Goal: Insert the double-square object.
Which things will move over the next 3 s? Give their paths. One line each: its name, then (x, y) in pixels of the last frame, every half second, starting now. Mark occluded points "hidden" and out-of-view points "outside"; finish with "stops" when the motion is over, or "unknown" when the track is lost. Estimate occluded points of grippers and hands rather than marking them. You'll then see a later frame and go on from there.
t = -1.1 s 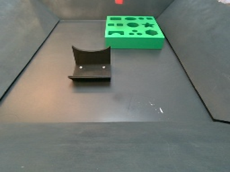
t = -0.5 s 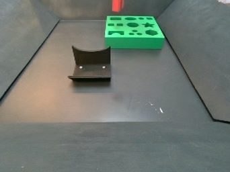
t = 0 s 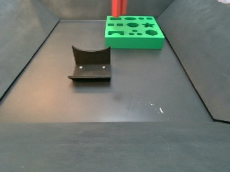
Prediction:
red double-square peg: (119, 8) (119, 9) (119, 9) (114, 10) stops

